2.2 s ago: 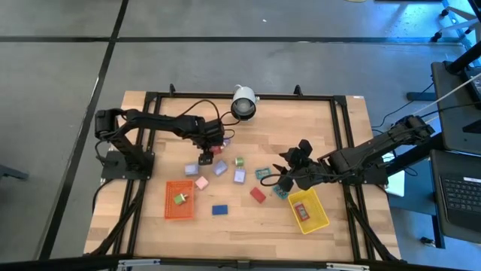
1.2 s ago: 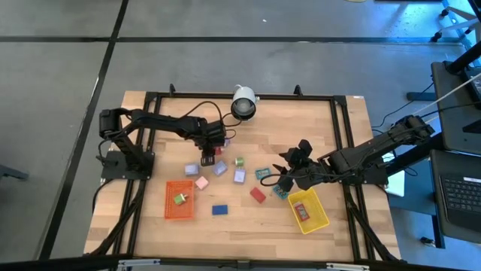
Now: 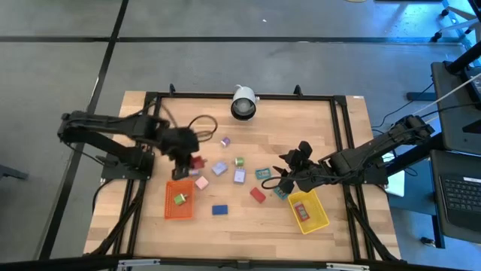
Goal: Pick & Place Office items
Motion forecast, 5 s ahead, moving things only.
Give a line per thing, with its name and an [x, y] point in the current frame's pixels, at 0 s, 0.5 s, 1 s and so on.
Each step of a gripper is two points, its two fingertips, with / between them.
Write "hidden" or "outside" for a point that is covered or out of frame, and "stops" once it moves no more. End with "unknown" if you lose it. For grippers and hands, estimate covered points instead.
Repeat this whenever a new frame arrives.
red stamp: [198, 162] [189, 183] hidden hidden hidden hidden hidden [177, 191] stops
robot's left gripper: [193, 162]/[193, 167] [183, 179]/[184, 185] [180, 187]/[180, 193] [175, 188]/[176, 193] [173, 186]/[175, 193] [174, 187]/[176, 195] [182, 182]/[183, 194] [199, 186]/[197, 198] [213, 200]/[210, 211] [215, 202]/[213, 213] [216, 201]/[215, 214]

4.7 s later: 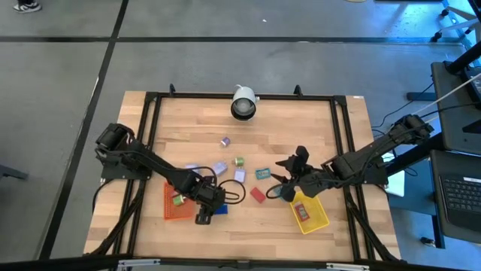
small blue box: [219, 210] [219, 210] [219, 210] [219, 210] [224, 213] [235, 209] [244, 192] stops
robot's left gripper: [216, 200]/[215, 211] [218, 201]/[217, 215] [218, 201]/[217, 214] [217, 204]/[216, 212] [220, 212]/[219, 219] [232, 205]/[229, 213] [241, 189]/[238, 195] [242, 191]/[238, 197] stops
robot's right gripper: [271, 175]/[276, 164] [271, 176]/[276, 165] [273, 181]/[277, 169] [273, 179]/[277, 168] [273, 180]/[277, 168] [268, 183]/[270, 170] [262, 201]/[263, 189] [253, 197]/[255, 185] [251, 196]/[252, 184] [249, 192]/[249, 189] [249, 190]/[249, 189]

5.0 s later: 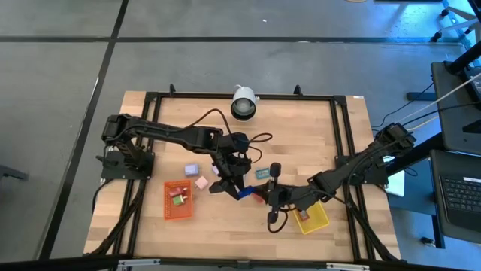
small blue box: [245, 193] [244, 193] [241, 195] [239, 197] [239, 197] [239, 198] [238, 198] [241, 190] [264, 176] [288, 181] [305, 196]
robot's left gripper: [243, 193]/[239, 199] [242, 193]/[238, 199] [237, 197]/[233, 203] [237, 197]/[233, 203] [237, 197]/[233, 203] [236, 198]/[232, 204] [235, 199]/[231, 205] [239, 186]/[234, 193] [231, 153]/[227, 163] [223, 145]/[222, 156] [227, 146]/[226, 156]
robot's right gripper: [249, 190]/[249, 189] [249, 199]/[250, 186] [248, 205]/[247, 191] [245, 204]/[243, 190] [240, 205]/[238, 192] [239, 202]/[237, 193] [238, 200]/[238, 196] [242, 190]/[241, 187] [264, 173]/[264, 170] [294, 185]/[295, 182] [308, 197]/[309, 194]

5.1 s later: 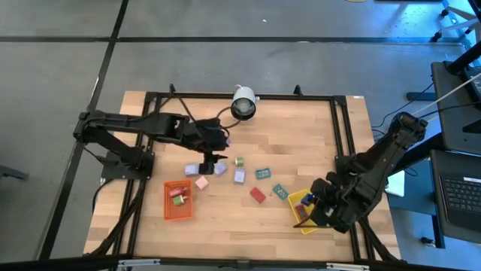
small blue box: [309, 199] [313, 208] [313, 209] [312, 210] [311, 212] stops
robot's left gripper: [228, 147]/[227, 157] [238, 154]/[236, 164] [239, 157]/[237, 167] [232, 150]/[230, 160] [233, 149]/[231, 159] [236, 139]/[234, 148] [220, 132]/[219, 141] [218, 134]/[217, 143] stops
robot's right gripper: [309, 200]/[311, 197] [314, 207]/[316, 205] [313, 208]/[315, 204] [307, 205]/[312, 195] [287, 172]/[292, 162] [271, 150]/[276, 140] [271, 149]/[276, 140] [271, 160]/[273, 151] [270, 164]/[274, 152] [267, 172]/[270, 160] [267, 178]/[269, 166]

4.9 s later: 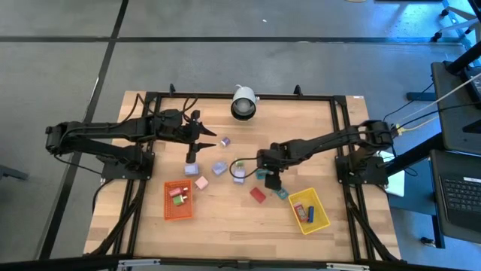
small teal box: [263, 173] [263, 173] [263, 173] [263, 172] [262, 172] [262, 172] [262, 162] hidden hidden hidden hidden
robot's right gripper: [267, 178]/[269, 165] [265, 179]/[266, 166] [264, 181]/[266, 168] [264, 177]/[265, 170] [263, 177]/[264, 171] [262, 178]/[263, 171] [262, 167]/[263, 161] [275, 172]/[277, 165] [294, 188]/[297, 182] [306, 203]/[309, 197] [302, 211]/[306, 205]

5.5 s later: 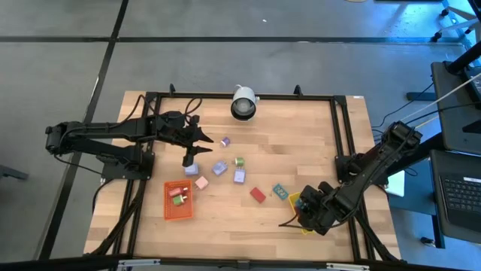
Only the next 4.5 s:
robot's right gripper: [302, 209]/[307, 201] [300, 205]/[306, 196] [284, 189]/[290, 180] [271, 193]/[277, 185] [274, 189]/[281, 181] [278, 195]/[286, 187] [276, 194]/[284, 185] [276, 194]/[284, 184] [275, 197]/[282, 187] [276, 196]/[280, 190]

